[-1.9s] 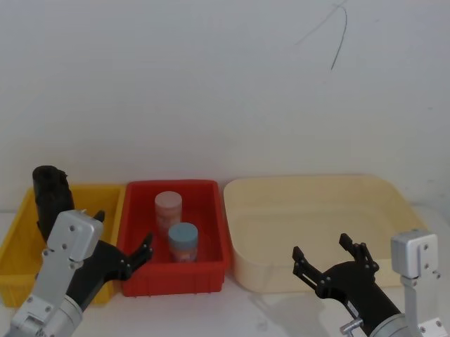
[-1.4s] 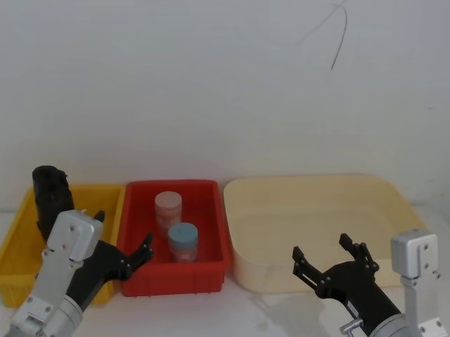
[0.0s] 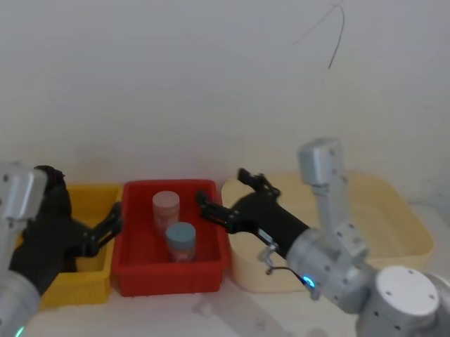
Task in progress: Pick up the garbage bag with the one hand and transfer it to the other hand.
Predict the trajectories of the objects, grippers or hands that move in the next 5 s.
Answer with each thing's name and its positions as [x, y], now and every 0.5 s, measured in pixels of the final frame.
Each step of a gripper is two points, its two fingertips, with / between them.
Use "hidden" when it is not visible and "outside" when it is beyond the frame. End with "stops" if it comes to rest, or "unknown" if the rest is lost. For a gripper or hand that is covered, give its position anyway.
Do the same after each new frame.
robot's left gripper: [68, 186]/[124, 205] [38, 217]/[95, 232] [41, 218]/[92, 236] [31, 223]/[80, 244] [8, 220]/[57, 239] [22, 213]/[68, 229] [29, 212]/[75, 226] [35, 210]/[79, 222] [45, 199]/[87, 211] [56, 198]/[81, 205] [59, 197]/[80, 203]
robot's right gripper: [200, 191]/[241, 170] [161, 185]/[200, 160] [155, 195]/[193, 169] [163, 202]/[201, 177] [169, 203]/[206, 179] [169, 204]/[205, 182] [170, 205]/[207, 183] [176, 202]/[213, 181] [178, 202]/[215, 181] [176, 202]/[213, 181] [165, 215]/[201, 193]

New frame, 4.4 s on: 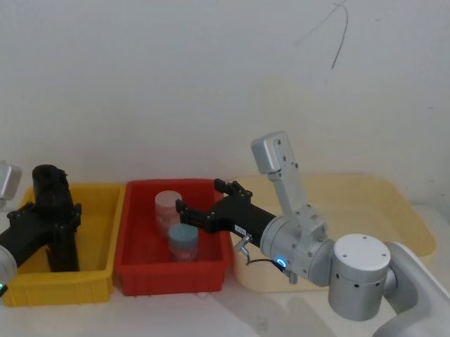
black garbage bag roll: [58, 230] [59, 230] [59, 230] [59, 230] [59, 230] [59, 230] [59, 230] [59, 230] [63, 218] [96, 166] [131, 130]
blue-lidded toothpick jar: [184, 244] [184, 244] [184, 244] [184, 244] [184, 244] [184, 244] [182, 244] [181, 244] [180, 238] [194, 194] [245, 146]
robot's left gripper: [55, 198]/[82, 206] [58, 197]/[80, 204] [59, 197]/[81, 203] [59, 197]/[80, 203] [59, 197]/[80, 203] [59, 197]/[80, 203] [59, 197]/[80, 203] [59, 197]/[80, 203] [64, 182]/[86, 189] [100, 130]/[121, 140] [137, 93]/[157, 106]
robot's right gripper: [177, 201]/[214, 180] [168, 212]/[204, 190] [159, 223]/[195, 199] [156, 226]/[191, 202] [161, 232]/[195, 207] [164, 242]/[195, 217] [167, 244]/[191, 224] [168, 243]/[189, 226] [169, 236]/[190, 219] [184, 185]/[208, 171] [237, 137]/[264, 126]

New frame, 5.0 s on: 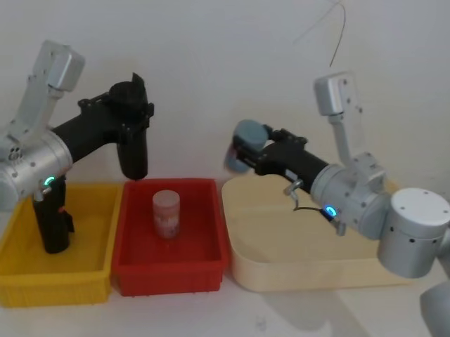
black garbage bag roll: [131, 130] [155, 133] [184, 121] [192, 118] [200, 115] stops
blue-lidded toothpick jar: [245, 146] [307, 145] [343, 170] [320, 211] [297, 253] stops
robot's left gripper: [137, 93]/[157, 106] [162, 98]/[179, 110] [190, 86]/[205, 96] [202, 81]/[217, 92] [206, 80]/[221, 91] stops
robot's right gripper: [237, 137]/[264, 126] [296, 137]/[324, 127] [332, 162]/[359, 152] [333, 172]/[371, 158] [325, 176]/[365, 160] [288, 177]/[326, 156] [235, 171]/[273, 144] [214, 157]/[253, 132] [204, 157]/[241, 131] [193, 156]/[230, 131] [187, 151]/[224, 128]

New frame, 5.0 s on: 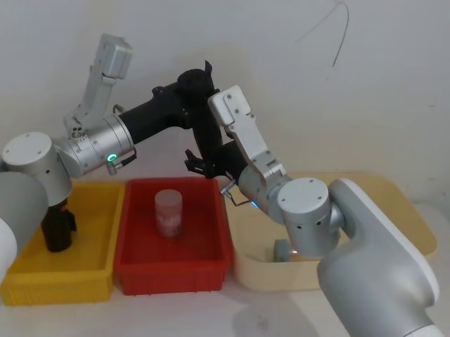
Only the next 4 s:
black garbage bag roll: [203, 115] [203, 115] [203, 115] [203, 114] [221, 111] [251, 105] [304, 119] [319, 152] [333, 184]
robot's right gripper: [187, 151]/[224, 128] [190, 143]/[224, 124] [198, 137]/[216, 127] [198, 136]/[216, 127] [201, 135]/[219, 126] [236, 127]/[254, 119] [293, 139]/[311, 132] [316, 138]/[337, 131] [315, 139]/[353, 126]

